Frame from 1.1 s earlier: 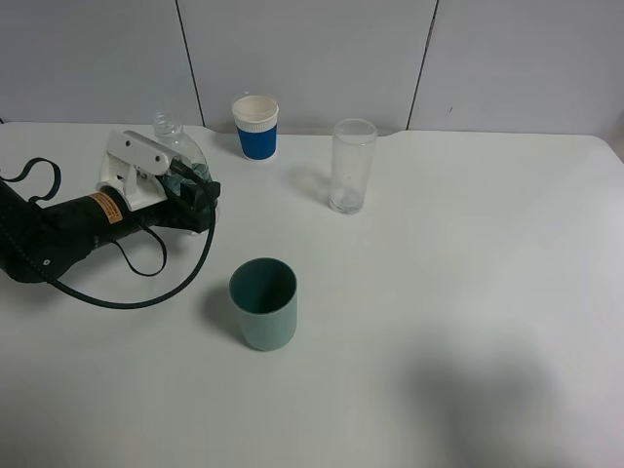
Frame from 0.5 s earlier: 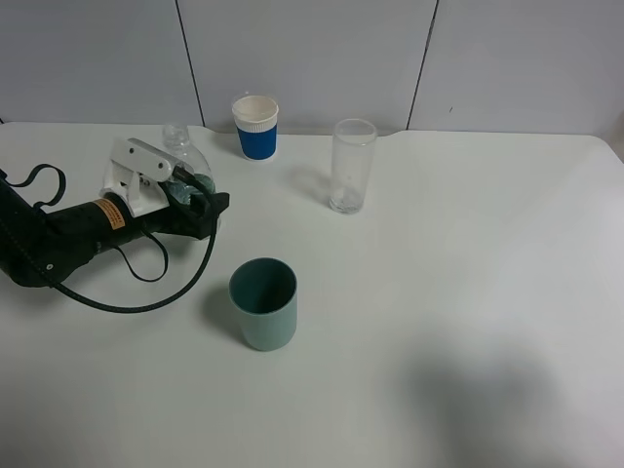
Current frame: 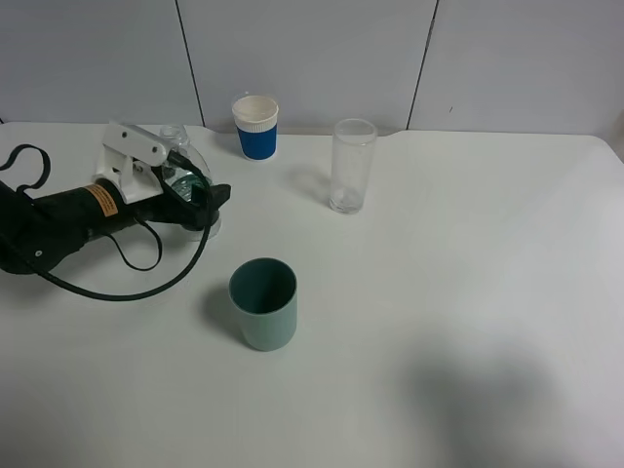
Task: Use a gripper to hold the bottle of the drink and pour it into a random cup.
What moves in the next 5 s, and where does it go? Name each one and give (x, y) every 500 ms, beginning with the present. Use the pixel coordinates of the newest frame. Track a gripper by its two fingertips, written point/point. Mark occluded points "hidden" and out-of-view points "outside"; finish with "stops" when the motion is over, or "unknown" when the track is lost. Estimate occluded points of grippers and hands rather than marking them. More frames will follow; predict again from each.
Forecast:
black gripper: (230, 192)/(198, 167) (188, 179)/(159, 155) (125, 159)/(100, 148) outside outside outside outside outside outside outside outside

